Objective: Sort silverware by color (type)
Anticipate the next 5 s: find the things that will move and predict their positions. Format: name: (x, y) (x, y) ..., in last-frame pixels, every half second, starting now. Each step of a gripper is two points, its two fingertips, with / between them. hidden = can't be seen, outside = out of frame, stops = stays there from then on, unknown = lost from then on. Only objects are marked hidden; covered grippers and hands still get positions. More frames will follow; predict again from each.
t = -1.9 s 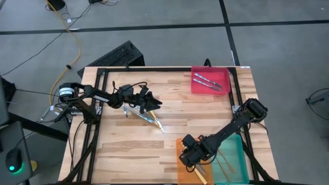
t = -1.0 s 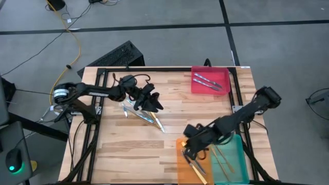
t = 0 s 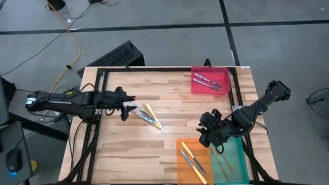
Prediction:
silver knife: (139, 109) (139, 109) (138, 109) (139, 109) (140, 108) (142, 108) (142, 102) (148, 95) (144, 104) stops
gold knife: (152, 116) (152, 116) (152, 116) (154, 111) (157, 106) (159, 99) stops
yellow-handled knife: (156, 118) (156, 118) (156, 118) (160, 113) (165, 107) (172, 96) stops
robot's left gripper: (135, 100)/(137, 106) (135, 99)/(137, 105) (137, 101)/(138, 107) (138, 105)/(138, 111) (138, 109)/(138, 109) (140, 109)/(140, 109) (145, 102)/(146, 102) (147, 96)/(147, 96) (145, 105)/(145, 105) stops
robot's right gripper: (196, 130)/(199, 125) (192, 125)/(194, 120) (191, 125)/(194, 119) (191, 125)/(194, 119) (191, 125)/(194, 119) (191, 124)/(194, 119) (186, 122)/(189, 117) (163, 125)/(166, 119) (148, 116)/(151, 111) (146, 117)/(148, 110) (144, 113)/(147, 104)

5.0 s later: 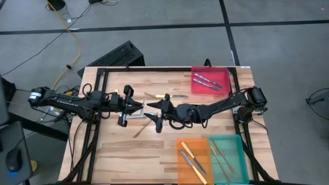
silver knife: (143, 105) (144, 104) (145, 104) (147, 105) (148, 102) (153, 94) (168, 87) (185, 80) (199, 75) (207, 79) (211, 80)
robot's left gripper: (144, 105)/(144, 106) (144, 105)/(144, 105) (145, 105)/(145, 105) (147, 105)/(147, 106) (149, 105)/(149, 105) (146, 99)/(146, 106) (143, 97)/(143, 103) stops
robot's right gripper: (144, 113)/(147, 104) (143, 113)/(145, 103) (142, 108)/(145, 99) (143, 107)/(145, 101) (144, 104)/(145, 103) (148, 101)/(148, 100) (164, 82)/(165, 81) (181, 73)/(182, 72) (207, 68)/(207, 67) (214, 79)/(215, 78) (214, 82)/(215, 81)

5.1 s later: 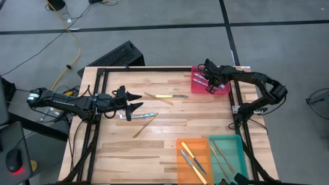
robot's left gripper: (142, 97)/(144, 102) (142, 97)/(144, 102) (142, 97)/(144, 102) (142, 97)/(144, 102) (142, 97)/(144, 102) (142, 97)/(144, 102) (142, 97)/(144, 103) (147, 100)/(148, 106) (150, 99)/(151, 104) (151, 108)/(152, 113) (154, 121)/(153, 126)
robot's right gripper: (214, 82)/(215, 82) (214, 82)/(215, 82) (214, 85)/(215, 84) (214, 85)/(215, 84) (214, 85)/(215, 84) (213, 86)/(216, 83) (213, 84)/(216, 81) (204, 89)/(207, 87) (196, 113)/(197, 109) (189, 132)/(190, 128) (184, 137)/(185, 133)

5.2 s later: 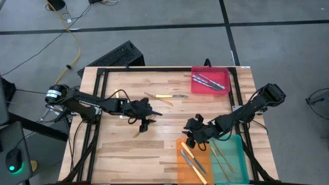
gold knife: (159, 99) (159, 99) (159, 99) (159, 99) (159, 99) (159, 99) (159, 98) (162, 95) (160, 100) (158, 105) (154, 105)
robot's left gripper: (156, 115)/(156, 121) (151, 100)/(151, 105) (152, 97)/(151, 102) (152, 95)/(151, 100) (151, 93)/(151, 98) (150, 92)/(150, 97) (152, 96)/(151, 100) (152, 99)/(152, 99) (150, 104)/(150, 104) (154, 107)/(154, 107) (150, 105)/(150, 105)

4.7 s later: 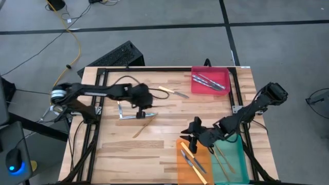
gold knife: (157, 106) (152, 104) (149, 105) (146, 109) (146, 110) (146, 111) (147, 111) (148, 112) (149, 112) (154, 112) (178, 126)
robot's left gripper: (151, 106)/(151, 106) (150, 106)/(150, 106) (147, 112)/(147, 112) (146, 114)/(146, 115) (146, 115)/(146, 115) (146, 116)/(146, 116) (146, 116)/(146, 116) (147, 116)/(147, 116) (147, 117)/(147, 118) (147, 119)/(147, 122) (146, 120)/(146, 123)
robot's right gripper: (180, 137)/(181, 133) (175, 128)/(177, 123) (164, 122)/(165, 117) (156, 119)/(158, 110) (145, 119)/(148, 109) (143, 119)/(146, 108) (143, 115)/(146, 106) (145, 112)/(145, 112) (146, 114)/(147, 114) (149, 113)/(149, 113) (174, 126)/(175, 126)

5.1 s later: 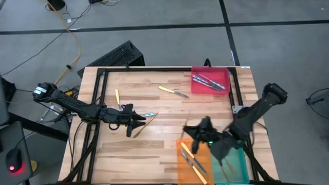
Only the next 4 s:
gold knife: (184, 130) (214, 131) (225, 144) (226, 150) (227, 152) stops
robot's right gripper: (182, 129)/(182, 128) (212, 139)/(213, 138) (227, 152)/(228, 152) (227, 157)/(228, 157) (232, 158)/(232, 157) (230, 158)/(230, 158) (229, 158)/(230, 157) (229, 158)/(230, 157) (228, 160)/(230, 159)

